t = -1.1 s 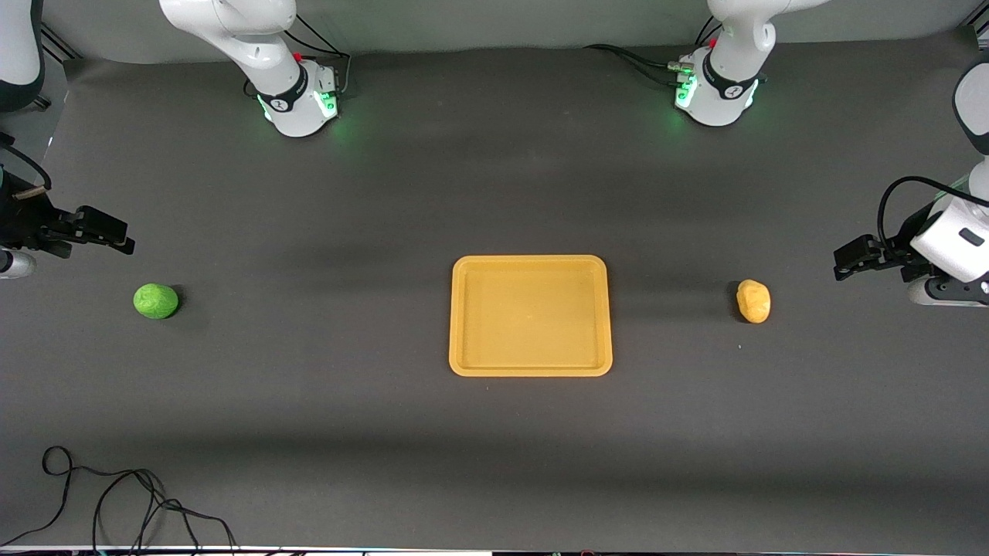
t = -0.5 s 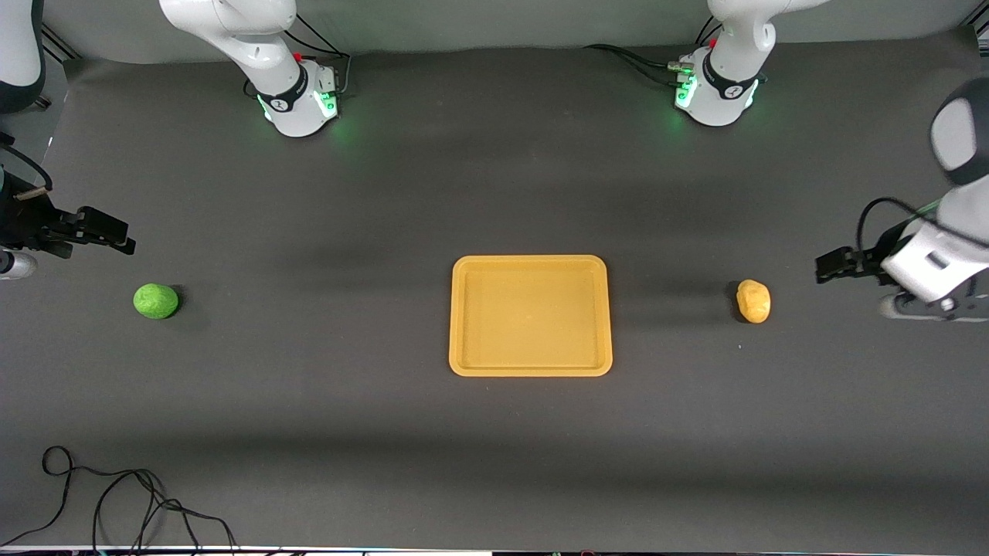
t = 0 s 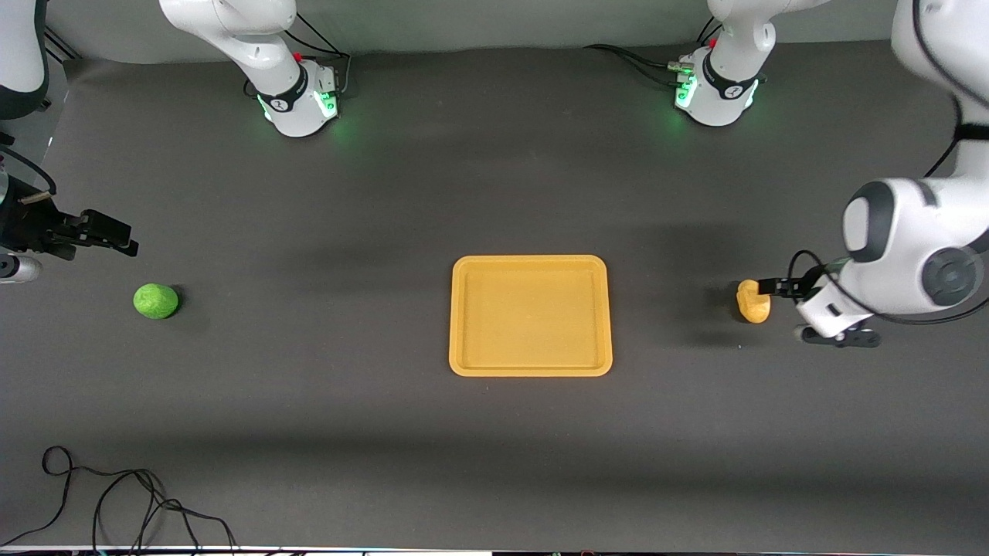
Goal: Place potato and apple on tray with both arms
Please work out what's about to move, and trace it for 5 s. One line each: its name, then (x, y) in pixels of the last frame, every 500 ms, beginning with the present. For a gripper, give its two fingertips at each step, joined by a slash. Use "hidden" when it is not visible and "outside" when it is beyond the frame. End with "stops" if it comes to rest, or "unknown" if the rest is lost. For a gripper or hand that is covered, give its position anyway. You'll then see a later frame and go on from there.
yellow potato: (753, 301) (753, 301) (756, 301) hidden hidden hidden hidden (588, 299) stops
green apple: (154, 301) (154, 301) (154, 301) (154, 301) (154, 301) (154, 301) (154, 301) (154, 301) (154, 301) (144, 310) (82, 315)
robot's left gripper: (764, 288)/(807, 291) (740, 291)/(776, 294) (744, 294)/(769, 297) (690, 302)/(717, 301) (578, 289)/(604, 288) (580, 294)/(606, 293) (574, 302)/(614, 301) (605, 318)/(650, 313) (778, 296)/(836, 293) (873, 284)/(936, 288) (849, 281)/(912, 286)
robot's right gripper: (76, 254)/(134, 251) (76, 254)/(134, 251) (76, 254)/(134, 251) (77, 255)/(134, 251) (80, 256)/(137, 253) (26, 254)/(83, 247) (13, 262)/(66, 255) (90, 286)/(131, 278) (127, 303)/(164, 295) (134, 310)/(162, 304) (70, 324)/(104, 312)

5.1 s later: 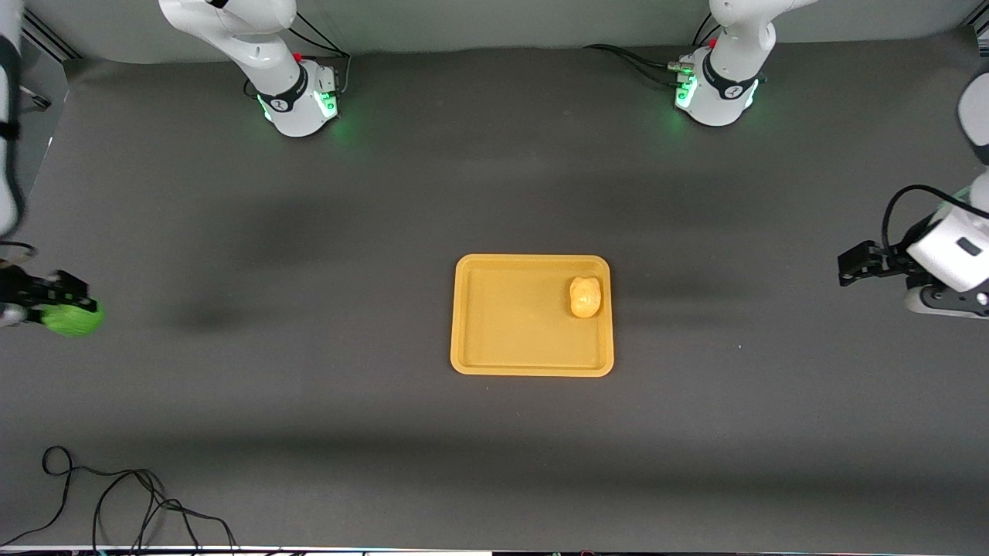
green apple: (71, 315) (141, 314) (351, 301) (498, 289) (528, 304) (523, 316) stops
robot's left gripper: (844, 280)/(906, 285) (831, 277)/(893, 281) (830, 272)/(892, 276) (836, 262)/(899, 266) (829, 260)/(895, 265) (829, 261)/(896, 267) (828, 256)/(895, 261) (841, 260)/(909, 264) (864, 273)/(933, 274) (863, 280)/(931, 281) (863, 289)/(931, 288)
robot's right gripper: (55, 321)/(91, 307) (109, 322)/(151, 310) (328, 306)/(369, 307) (509, 278)/(545, 281) (507, 309)/(538, 312) (508, 316)/(538, 319) (502, 317)/(544, 321) (445, 280)/(497, 290) (286, 262)/(346, 263) (147, 248)/(204, 244) (63, 245)/(120, 243)

